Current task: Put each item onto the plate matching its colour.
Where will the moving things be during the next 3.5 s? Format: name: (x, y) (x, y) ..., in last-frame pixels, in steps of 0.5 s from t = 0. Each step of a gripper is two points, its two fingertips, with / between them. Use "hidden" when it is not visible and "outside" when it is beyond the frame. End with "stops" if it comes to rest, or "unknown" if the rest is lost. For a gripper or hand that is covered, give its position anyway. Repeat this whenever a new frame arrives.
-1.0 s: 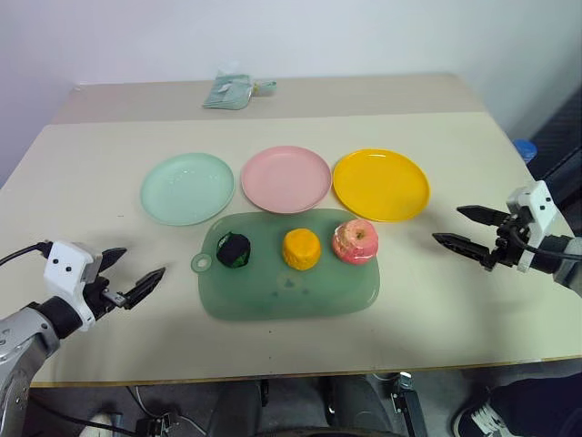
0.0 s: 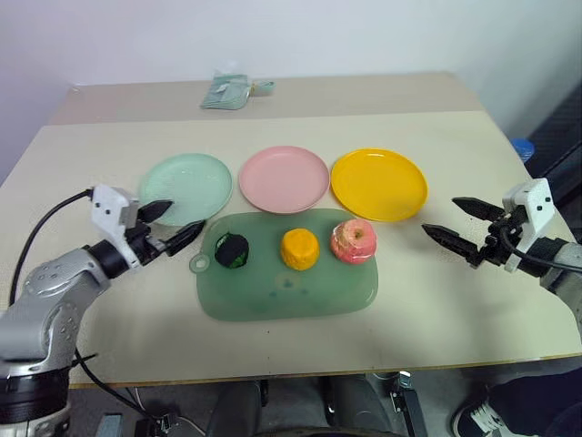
dark green vegetable: (233, 250) (234, 242) (217, 211) (204, 199) (191, 187) (187, 185) (184, 186) (181, 187)
yellow round food: (301, 249) (301, 249) (301, 247) (301, 242) (301, 238) (324, 200) (348, 190) (371, 180)
pink apple: (355, 241) (355, 241) (355, 241) (357, 241) (358, 240) (350, 229) (335, 210) (319, 191)
left gripper: (174, 201)/(206, 220) (213, 215)/(237, 242) (219, 211)/(239, 239) (224, 236)/(245, 271) (230, 262)/(251, 302) (223, 265)/(246, 305) (207, 259)/(233, 294) (191, 253)/(220, 283)
right gripper: (451, 199)/(421, 225) (396, 220)/(374, 257) (356, 225)/(339, 266) (332, 221)/(315, 254) (309, 217)/(291, 243) (318, 183)/(298, 207) (324, 178)/(303, 202) (330, 174)/(307, 198)

